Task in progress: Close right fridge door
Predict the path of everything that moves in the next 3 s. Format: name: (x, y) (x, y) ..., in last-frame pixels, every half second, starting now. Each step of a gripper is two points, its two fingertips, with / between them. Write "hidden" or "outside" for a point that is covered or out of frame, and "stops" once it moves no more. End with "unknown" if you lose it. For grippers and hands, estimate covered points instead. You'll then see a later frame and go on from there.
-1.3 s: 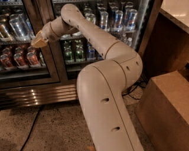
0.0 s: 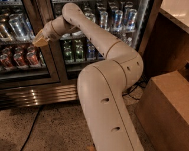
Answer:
robot gripper: (32, 42)/(33, 44) (32, 43)/(32, 45) (31, 43)/(32, 45) (31, 43)/(32, 44) (32, 41)/(32, 45) (35, 32)/(32, 51) (40, 24)/(36, 55)

